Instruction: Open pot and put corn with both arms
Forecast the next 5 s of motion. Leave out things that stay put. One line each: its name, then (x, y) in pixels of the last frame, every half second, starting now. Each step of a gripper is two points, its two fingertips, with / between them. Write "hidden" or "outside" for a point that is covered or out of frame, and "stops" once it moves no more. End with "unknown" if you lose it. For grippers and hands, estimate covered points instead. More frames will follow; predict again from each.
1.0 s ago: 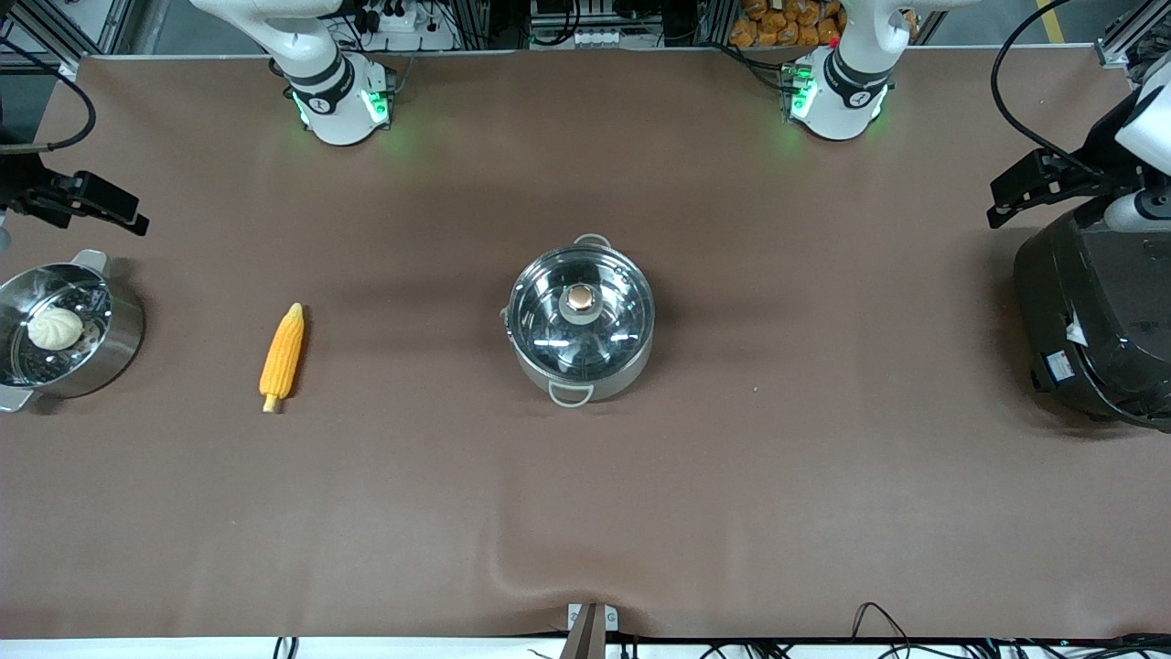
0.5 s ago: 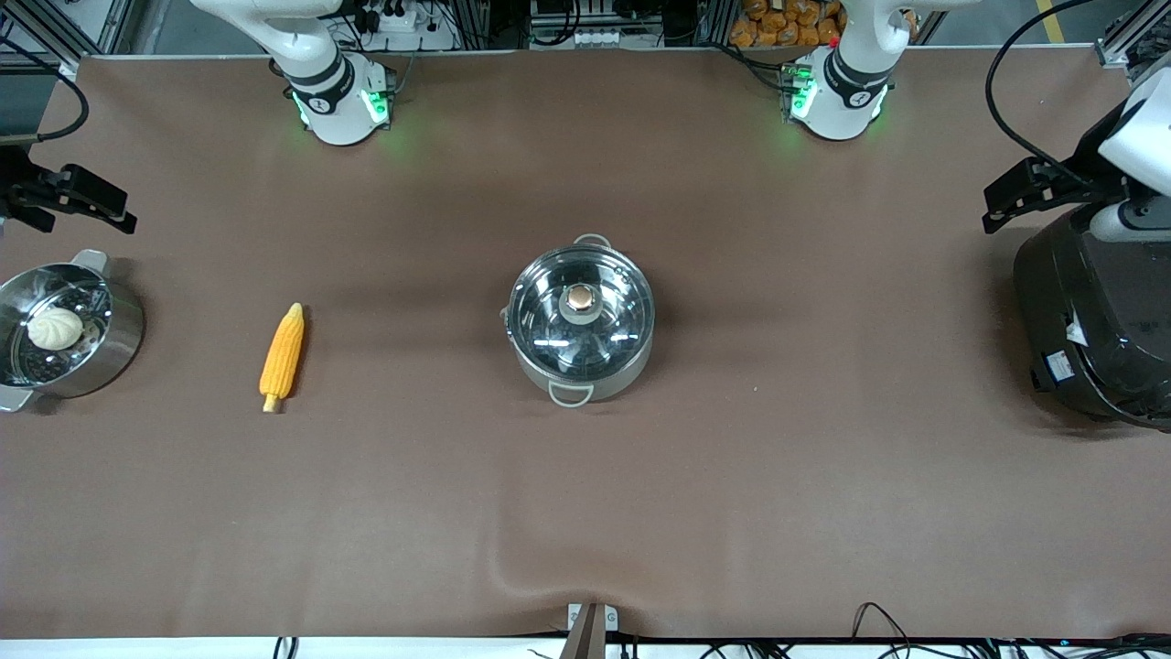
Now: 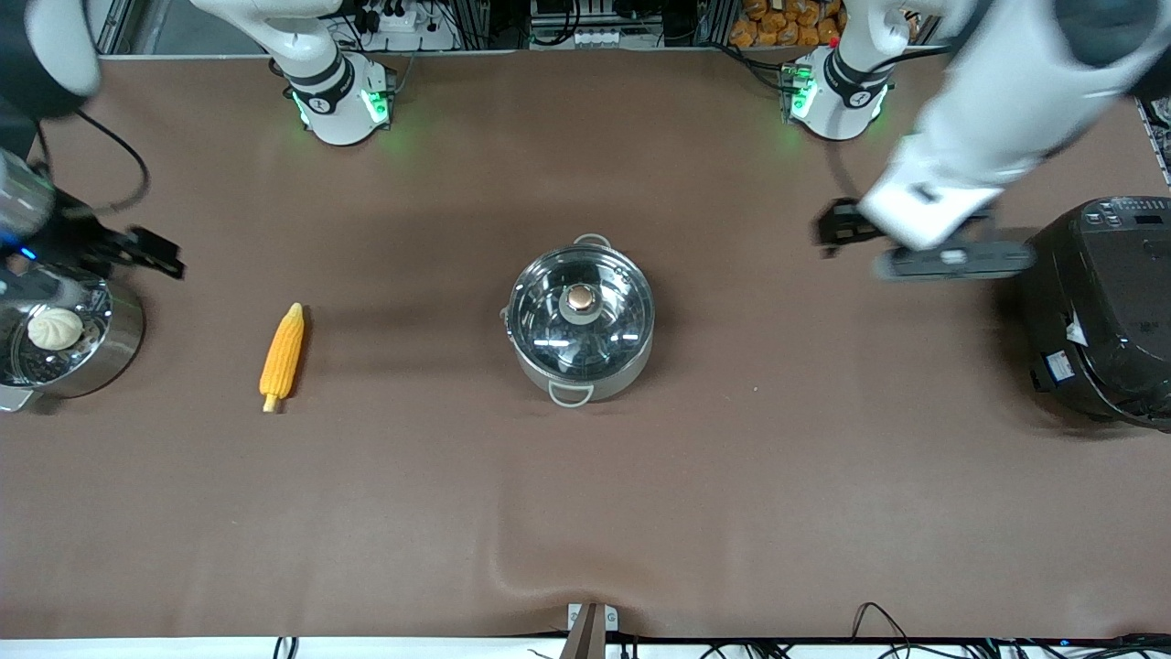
yellow corn cob: (282, 357) (282, 357) (282, 356) (282, 351) (282, 346) (287, 332) (338, 309) (401, 298) (487, 308) (560, 320) (571, 327)
glass pot lid with knob: (580, 309) (580, 309) (580, 309) (580, 309) (580, 309) (580, 309) (584, 312) (681, 326) (777, 351) (847, 371) (846, 367)
robot's left gripper: (828, 253)/(902, 249) (634, 291)/(693, 271) (557, 307)/(608, 284) (547, 304)/(596, 282) (549, 306)/(598, 285) (560, 306)/(593, 291) (566, 305)/(592, 293) (651, 307)/(681, 295) (817, 343)/(849, 335) (835, 363)/(863, 358) (840, 359)/(867, 354)
robot's right gripper: (114, 273)/(180, 274) (205, 340)/(259, 341) (248, 355)/(295, 356) (257, 361)/(303, 362) (269, 364)/(292, 364) (282, 342)/(301, 340) (327, 323)/(346, 318) (401, 309)/(422, 305) (501, 305)/(520, 299) (541, 337)/(559, 330) (550, 337)/(579, 325)

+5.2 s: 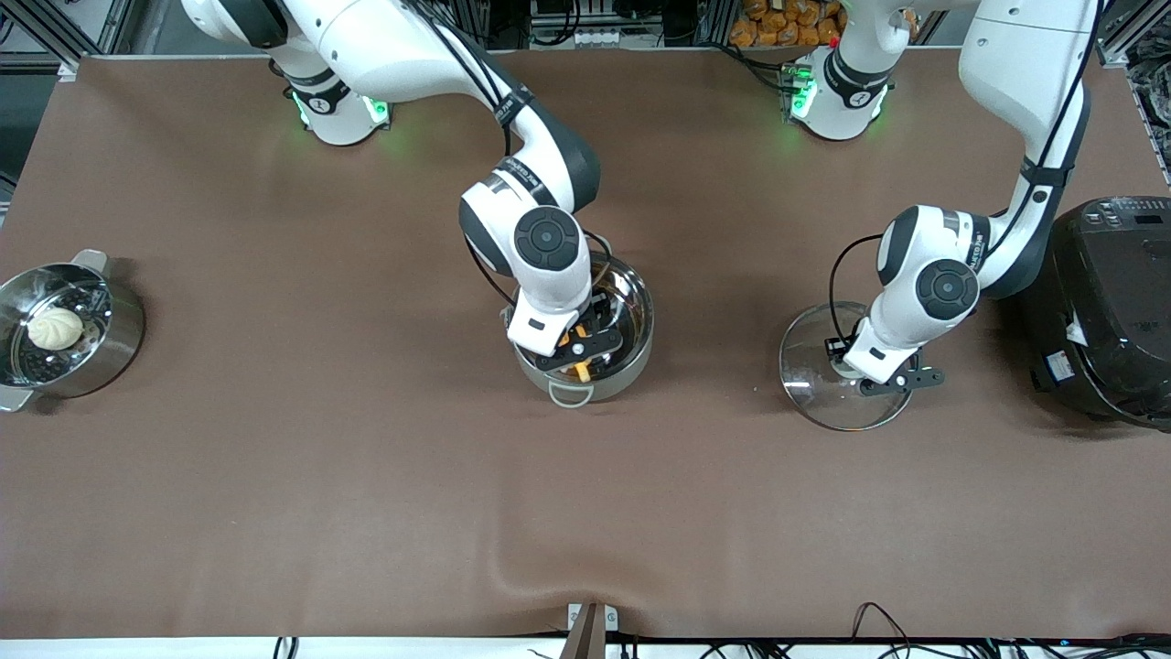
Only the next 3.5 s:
robot's left gripper: (839, 358)/(865, 353) (873, 379)/(927, 367) (966, 348)/(1037, 328) (974, 299)/(1049, 283) (973, 269)/(1049, 257) (972, 264)/(1049, 253) (972, 259)/(1049, 248) (975, 249)/(1053, 240)
robot's right gripper: (544, 337)/(586, 323) (476, 341)/(531, 327) (282, 356)/(340, 336) (213, 360)/(265, 348) (162, 316)/(225, 307) (80, 243)/(154, 240) (62, 237)/(139, 236) (63, 237)/(140, 236)

